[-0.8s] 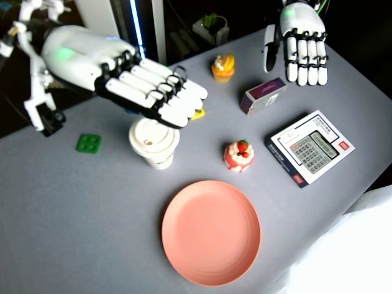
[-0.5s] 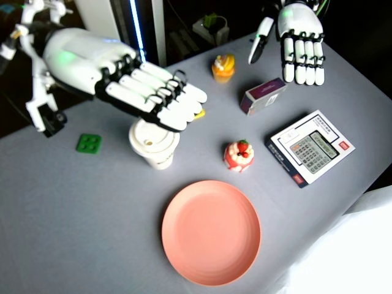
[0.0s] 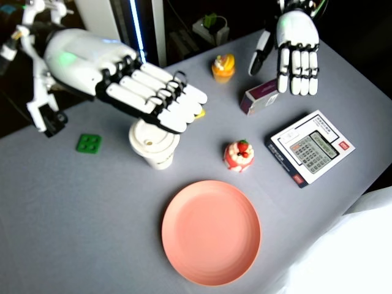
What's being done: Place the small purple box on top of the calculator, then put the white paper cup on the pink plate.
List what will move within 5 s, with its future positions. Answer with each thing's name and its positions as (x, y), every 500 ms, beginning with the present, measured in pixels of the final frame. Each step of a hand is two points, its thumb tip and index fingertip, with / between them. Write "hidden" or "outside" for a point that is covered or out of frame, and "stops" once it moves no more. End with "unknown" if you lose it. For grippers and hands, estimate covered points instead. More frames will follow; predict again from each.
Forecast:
small purple box: (263, 96) (263, 96) (271, 92) (283, 92) (312, 107) (313, 124) (311, 130) stops
left robot hand: (148, 103)/(205, 99) (148, 104)/(206, 100) (148, 104)/(205, 100) (148, 104)/(205, 101) (149, 104)/(206, 101) (149, 105)/(207, 102) (149, 105)/(207, 101) (152, 101)/(206, 95) (149, 108)/(202, 112) (146, 121)/(198, 140) (146, 125)/(193, 149)
right robot hand: (252, 74)/(282, 91) (246, 87)/(269, 115) (260, 84)/(278, 107) (276, 86)/(291, 103) (300, 106)/(318, 120) (298, 121)/(326, 138) (287, 117)/(338, 143) (283, 98)/(340, 113) (285, 82)/(342, 84) (287, 75)/(346, 70) (288, 75)/(345, 71)

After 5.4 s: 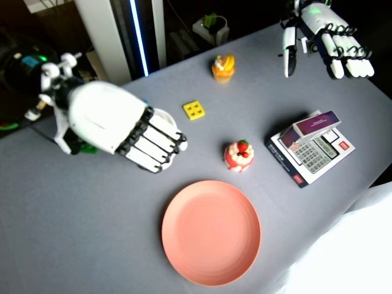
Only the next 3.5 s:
white paper cup: (154, 137) (176, 147) (206, 179) (216, 199) (215, 206) (214, 210) stops
left robot hand: (148, 125)/(184, 146) (170, 133)/(209, 154) (200, 164)/(241, 192) (214, 176)/(257, 216) (218, 171)/(264, 224) (213, 160)/(272, 210) (195, 140)/(280, 165) (158, 70)/(243, 45)
right robot hand: (287, 77)/(338, 77) (285, 75)/(334, 78) (286, 75)/(335, 78) (288, 74)/(337, 77) (289, 74)/(338, 75) (290, 73)/(340, 73) (290, 70)/(341, 69) (293, 65)/(349, 57)

